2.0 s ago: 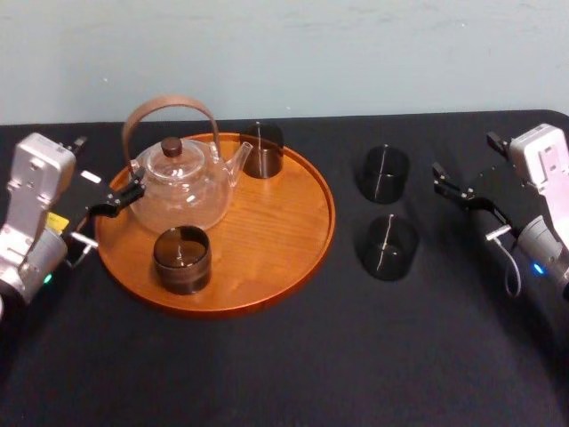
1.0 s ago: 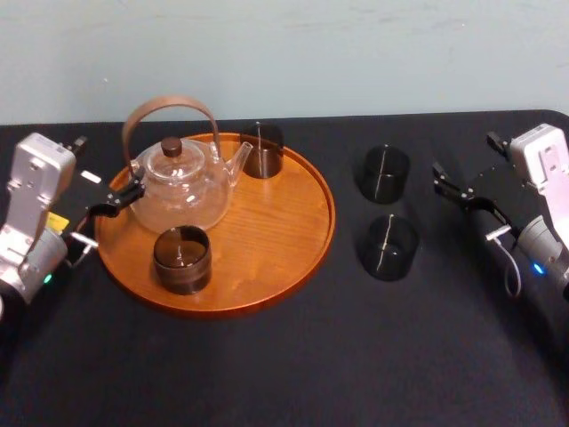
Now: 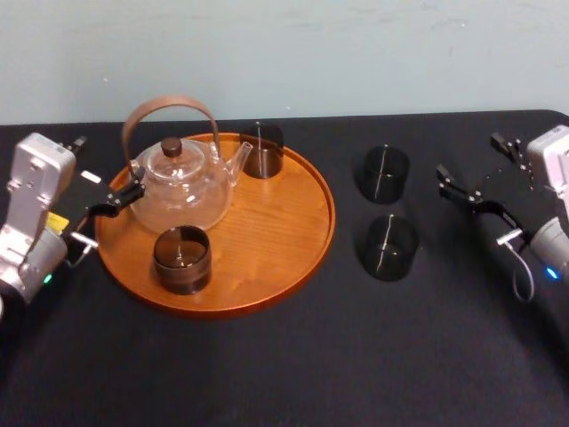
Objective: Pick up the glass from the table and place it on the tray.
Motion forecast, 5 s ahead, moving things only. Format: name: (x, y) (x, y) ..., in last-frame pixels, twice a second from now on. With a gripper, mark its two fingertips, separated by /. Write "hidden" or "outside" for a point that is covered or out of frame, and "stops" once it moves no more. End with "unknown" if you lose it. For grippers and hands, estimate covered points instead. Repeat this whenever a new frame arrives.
robot's right gripper: (444, 171)/(494, 144) (447, 183)/(497, 152) (433, 201)/(482, 167) (410, 225)/(457, 189) (391, 246)/(435, 208) (389, 254)/(432, 218) (387, 261)/(429, 227) (386, 267)/(427, 235) (378, 262)/(418, 230) (363, 254)/(401, 223) (362, 252)/(398, 224)

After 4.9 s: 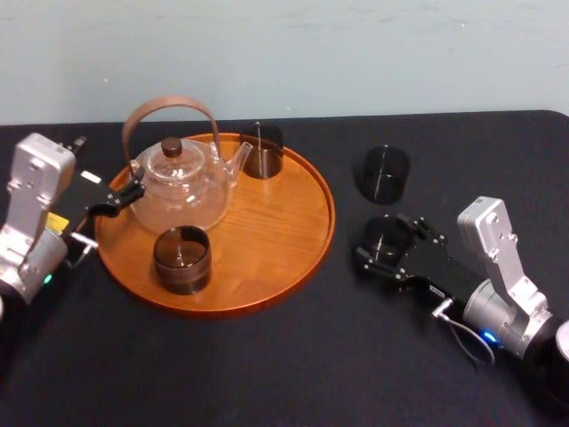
smoked glass cup: (386, 246) (385, 246) (373, 234) (335, 222) (293, 229) (268, 236) (273, 235) (273, 235) (267, 236) (262, 238) (258, 240)
robot's right gripper: (361, 253)/(399, 224) (363, 252)/(399, 224) (349, 241)/(384, 208) (309, 232)/(343, 196) (268, 242)/(300, 203) (244, 250)/(275, 209) (249, 251)/(280, 212) (251, 244)/(282, 207) (242, 246)/(273, 209) (239, 249)/(269, 213) (235, 252)/(265, 215)

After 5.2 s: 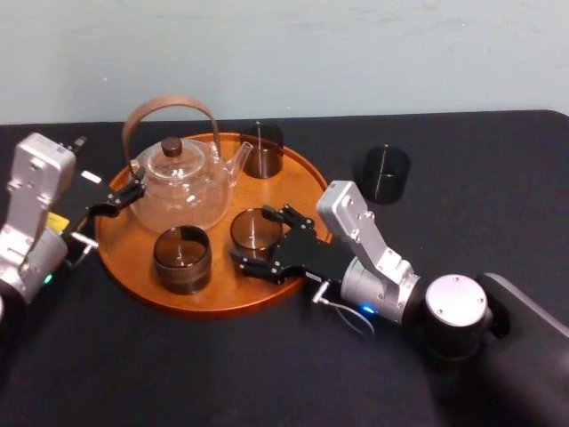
robot's right gripper: (234, 252)/(263, 216) (230, 256)/(260, 220) (229, 259)/(259, 222) (229, 259)/(259, 223) (230, 263)/(262, 224) (239, 266)/(271, 227) (251, 277)/(283, 237) (269, 286)/(302, 244) (310, 275)/(346, 237) (349, 250)/(388, 217) (383, 224)/(424, 197)

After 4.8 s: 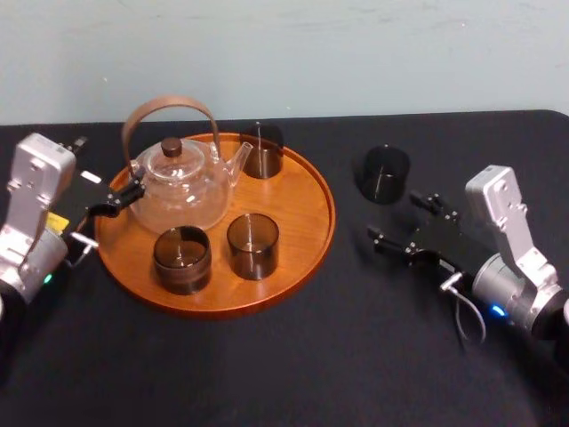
smoked glass cup: (384, 174) (384, 174) (384, 174) (385, 174) (385, 172) (386, 170) (384, 168) (387, 168) (386, 168) (367, 168) (340, 172)
robot's right gripper: (373, 229)/(413, 201) (394, 219)/(436, 195) (389, 202)/(430, 179) (377, 191)/(417, 169) (377, 185)/(417, 165) (370, 178)/(409, 158) (364, 177)/(403, 157) (366, 176)/(402, 158) (364, 177)/(399, 158) (350, 178)/(384, 155) (316, 184)/(349, 156)

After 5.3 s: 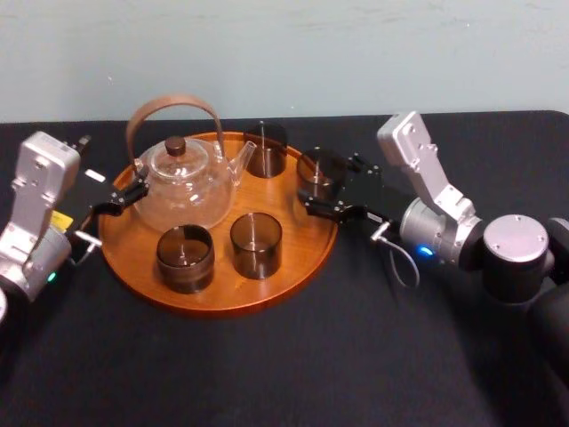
smoked glass cup: (320, 178) (308, 185) (296, 192) (294, 195) stops
robot's right gripper: (299, 193)/(331, 163) (281, 208)/(312, 176) (275, 211)/(306, 179) (276, 210)/(307, 180) (274, 213)/(305, 183) (277, 213)/(307, 183) (277, 211)/(308, 181) (277, 213)/(310, 180) (278, 216)/(311, 183) (288, 223)/(321, 190) (301, 231)/(335, 198)

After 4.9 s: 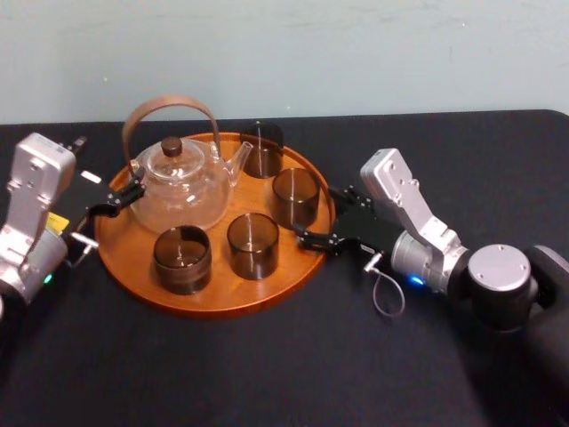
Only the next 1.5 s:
robot's right gripper: (297, 229)/(331, 195) (336, 227)/(373, 195) (395, 201)/(437, 175) (398, 198)/(441, 174)

